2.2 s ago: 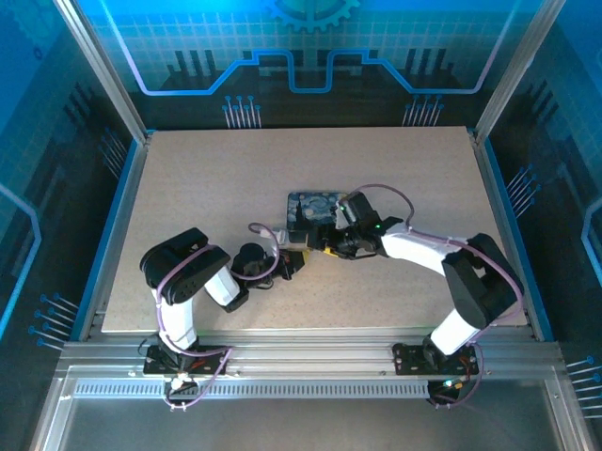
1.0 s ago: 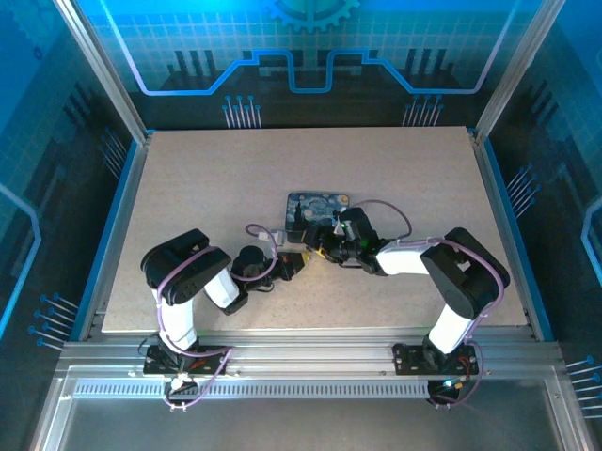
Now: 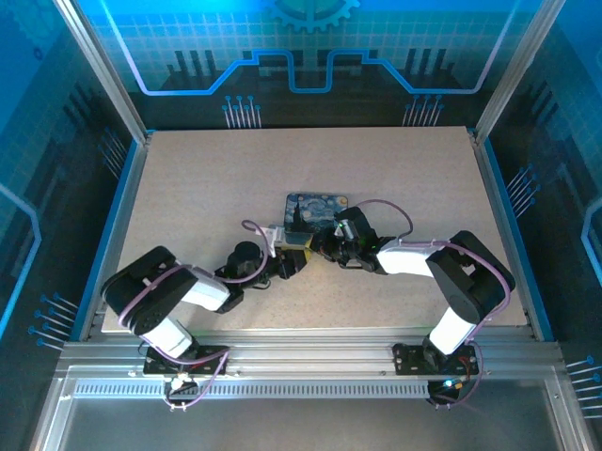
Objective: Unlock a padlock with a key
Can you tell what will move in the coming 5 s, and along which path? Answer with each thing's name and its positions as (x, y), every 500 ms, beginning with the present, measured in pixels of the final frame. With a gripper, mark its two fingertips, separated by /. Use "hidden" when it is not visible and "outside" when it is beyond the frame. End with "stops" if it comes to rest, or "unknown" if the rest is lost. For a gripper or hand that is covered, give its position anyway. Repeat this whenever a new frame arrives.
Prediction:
robot's left gripper: (300, 248)/(308, 250) (282, 240)/(298, 242) (286, 251)/(300, 253) (283, 250)/(296, 251) (262, 254)/(276, 256) (255, 260)/(270, 262) (255, 261)/(270, 264) (255, 261)/(270, 264) (256, 262)/(271, 265) (272, 255)/(285, 259) (289, 252)/(298, 255)
robot's right gripper: (318, 243)/(320, 245) (320, 243)/(320, 243) (318, 242)/(318, 242) (318, 246)/(332, 252) (312, 242)/(327, 248) (311, 241)/(325, 247) (309, 238)/(323, 245) (309, 235)/(321, 241) (315, 236)/(320, 239) (322, 235)/(327, 238) (317, 239)/(322, 242)

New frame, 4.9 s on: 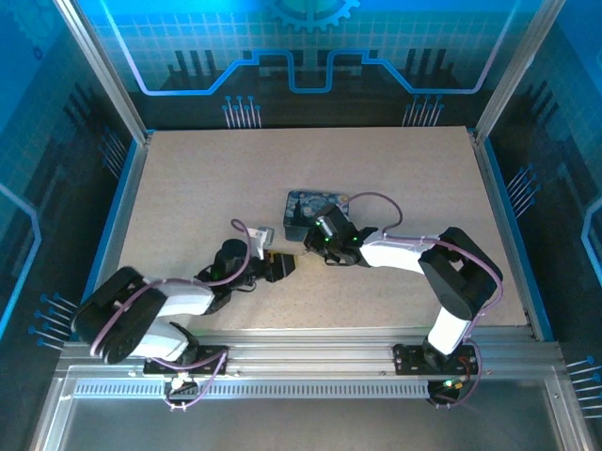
robot's left gripper: (286, 252)/(296, 255) (294, 247)/(300, 248) (298, 245)/(304, 246) (301, 245)/(306, 246) (304, 247)/(308, 248) (306, 248)/(306, 248) (309, 255)/(309, 255) stops
robot's right gripper: (318, 238)/(323, 241) (316, 239)/(321, 243) (317, 238)/(321, 242) (316, 238)/(321, 241) (316, 237)/(320, 241) (317, 238)/(321, 242) (320, 244)/(325, 248) (321, 245)/(325, 249) (319, 240)/(329, 248) (323, 238)/(334, 247) (330, 239)/(342, 246)

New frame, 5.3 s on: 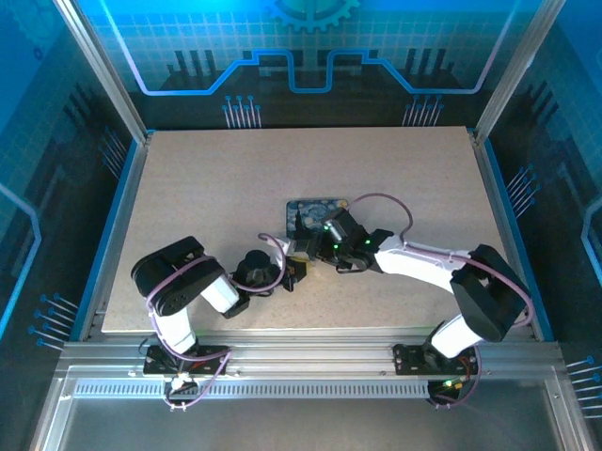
blue Starry Night tin box: (318, 225) (318, 225) (319, 225) (319, 225) (321, 226) (326, 229) (331, 230) stops
small blue padlock: (315, 253) hidden hidden hidden (328, 258) (337, 256) (350, 250) (355, 247) (343, 248) (314, 251) (257, 257)
small silver keys on a ring: (312, 264) (314, 269) (313, 268) (313, 267) (319, 269) (333, 268) (345, 260) (350, 256) (339, 257) (311, 260) (254, 267)
robot's left gripper: (308, 260)/(308, 260) (308, 261)/(308, 261) (307, 262)/(307, 262) (309, 262)/(309, 262) (305, 258)/(311, 263) (306, 257)/(312, 262) (307, 249)/(314, 254) (306, 251)/(313, 256) (297, 248)/(305, 253) (256, 231)/(270, 235) (201, 234)/(225, 231)
robot's right gripper: (321, 246)/(335, 252) (315, 248)/(329, 254) (321, 253)/(326, 255) (324, 253)/(326, 254) (335, 256)/(335, 257) (345, 259)/(345, 259) (360, 253)/(360, 253) (363, 248)/(363, 248) (369, 252)/(369, 252) (322, 243)/(322, 243) (258, 256)/(258, 256)

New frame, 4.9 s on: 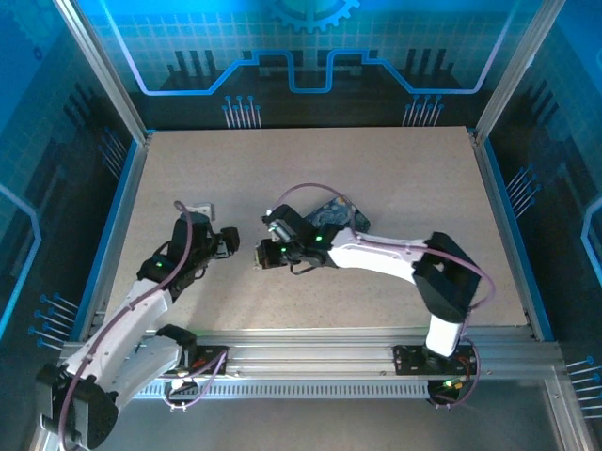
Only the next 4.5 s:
small blue padlock: (260, 255) (248, 264) (252, 264) stops
small silver keys on a ring: (257, 265) (245, 277) (248, 279) stops
robot's left gripper: (206, 234)/(229, 232) (199, 235)/(223, 231) (199, 236)/(224, 233) (199, 236)/(224, 233) (199, 236)/(226, 233) (202, 230)/(236, 228) (209, 208)/(242, 213) (200, 217)/(233, 221) (198, 214)/(230, 216) (191, 208)/(224, 208)
robot's right gripper: (268, 251)/(268, 251) (254, 261)/(254, 261) (259, 260)/(262, 260) (263, 261)/(269, 261) (271, 240)/(279, 239) (333, 207)/(366, 208) (404, 218)/(439, 222) (410, 219)/(444, 223) (404, 208)/(437, 211) (404, 208)/(437, 211)

